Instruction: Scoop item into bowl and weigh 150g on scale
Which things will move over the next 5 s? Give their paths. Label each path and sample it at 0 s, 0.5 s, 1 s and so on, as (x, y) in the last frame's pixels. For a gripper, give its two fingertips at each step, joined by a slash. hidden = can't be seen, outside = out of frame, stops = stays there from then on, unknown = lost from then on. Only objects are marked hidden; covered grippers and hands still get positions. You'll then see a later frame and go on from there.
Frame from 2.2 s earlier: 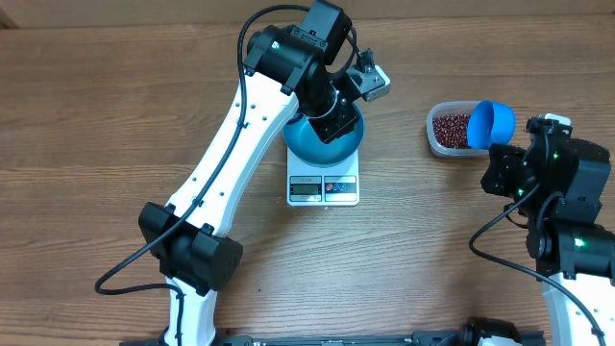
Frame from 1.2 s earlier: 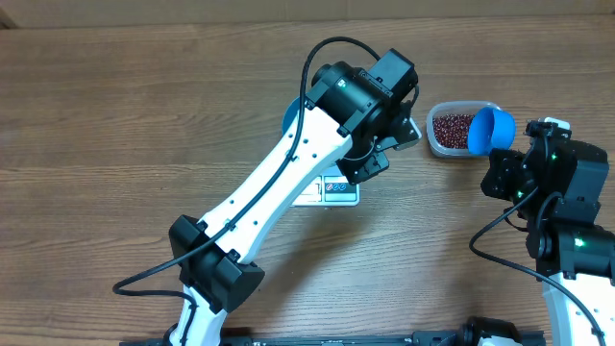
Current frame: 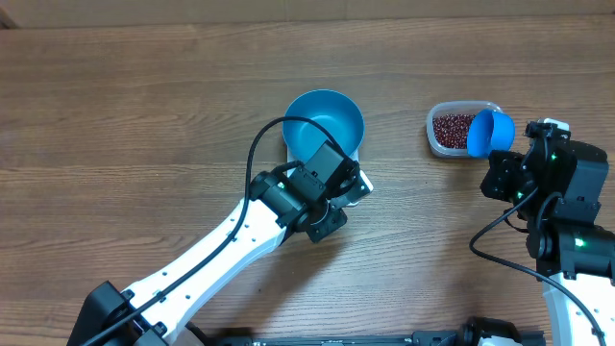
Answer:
robot's left gripper: (327, 208)/(327, 209) (341, 191)/(341, 191) (337, 198)/(337, 198) (338, 181)/(338, 181) (335, 184)/(335, 184) (340, 188)/(340, 189) (339, 191)/(339, 191) (338, 190)/(338, 190) (335, 186)/(335, 186) (332, 190)/(332, 190) (326, 187)/(327, 187)

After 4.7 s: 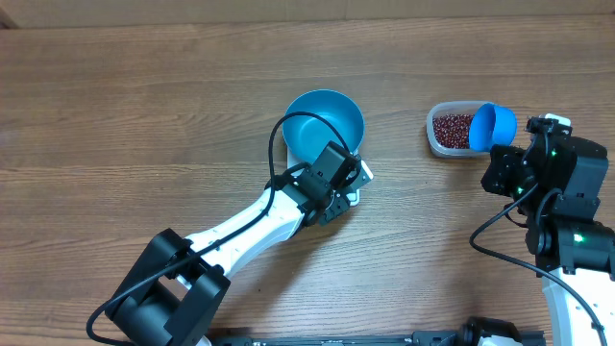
robot's left gripper: (330, 190)/(330, 190) (325, 186)/(325, 187) (328, 180)/(328, 181) (331, 182)/(331, 182) (330, 184)/(330, 185) (330, 184)/(330, 185) (332, 181)/(332, 181) (324, 183)/(324, 183) (301, 163)/(336, 198) (277, 171)/(318, 206) (264, 164)/(304, 200)

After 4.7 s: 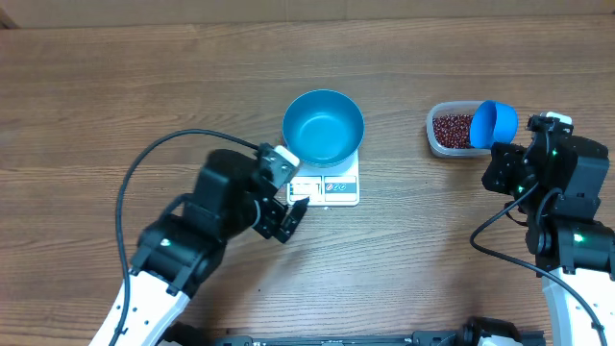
blue measuring scoop: (495, 126) (495, 126) (495, 127) (494, 128) (494, 129) (492, 134) (506, 119) (519, 115) hidden hidden hidden
robot's left gripper: (264, 169)/(306, 202) (263, 158)/(304, 195) (250, 152)/(291, 188) (245, 152)/(285, 187) stops
robot's right gripper: (497, 148)/(497, 148) (496, 149)/(496, 149) (496, 149)/(496, 149) (496, 150)/(496, 150) (496, 151)/(496, 151) (493, 155)/(493, 155) (510, 130)/(510, 130) (526, 122)/(526, 122) (523, 115)/(523, 115) (510, 108)/(510, 108) (492, 111)/(492, 111)

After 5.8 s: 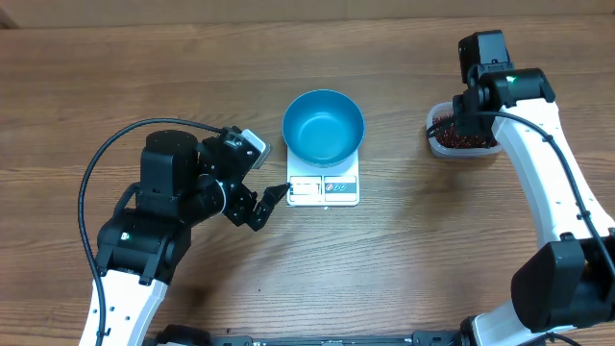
blue measuring scoop: hidden hidden hidden (489, 129) (489, 129) (487, 129) (484, 130) (477, 130) (467, 130) stops
robot's right gripper: (487, 120)/(487, 120) (483, 120)/(483, 120) (482, 124)/(482, 124) (482, 127)/(483, 127) (484, 124)/(484, 124) (484, 125)/(484, 125) (479, 133)/(479, 133) (465, 135)/(465, 134) (456, 133)/(456, 133) (455, 130)/(455, 130) (464, 129)/(464, 129)

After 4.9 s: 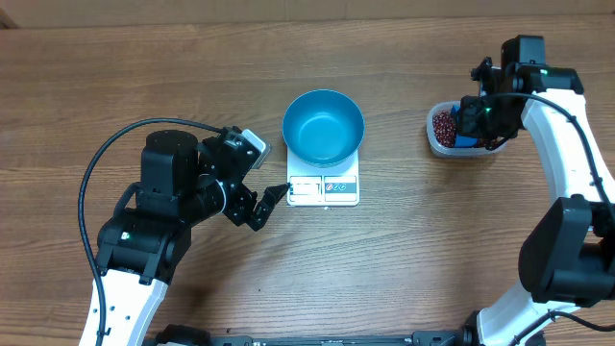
blue measuring scoop: (468, 127) (471, 126) (471, 126) (470, 125) (468, 123) (472, 118) (477, 111) (471, 105) (452, 93) (406, 77) (357, 94)
robot's right gripper: (462, 130)/(462, 130) (475, 129)/(475, 129) (482, 128)/(482, 128) (484, 125)/(484, 125) (484, 126)/(484, 126) (491, 123)/(491, 123) (500, 118)/(501, 118) (497, 111)/(497, 111) (482, 102)/(482, 102) (432, 81)/(433, 81) (380, 98)/(380, 98)

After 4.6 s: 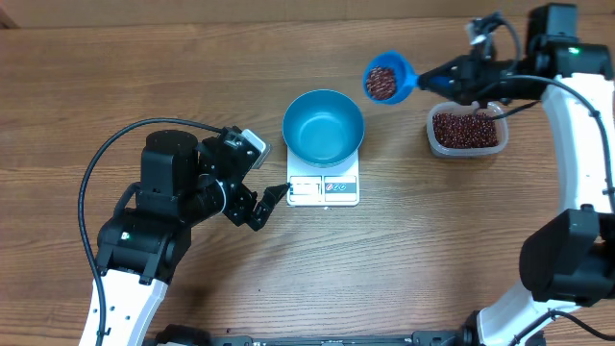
blue measuring scoop: (393, 78) (348, 98) (338, 103) (342, 98) (347, 93) (351, 87) (350, 87) (346, 89) (341, 90) hidden hidden
robot's right gripper: (420, 84)/(420, 84) (372, 100)/(372, 100) (356, 105)/(356, 105) (351, 103)/(351, 103) (357, 103)/(357, 103) (363, 94)/(363, 94) (359, 96)/(359, 96) (359, 97)/(359, 97) (352, 103)/(352, 103) stops

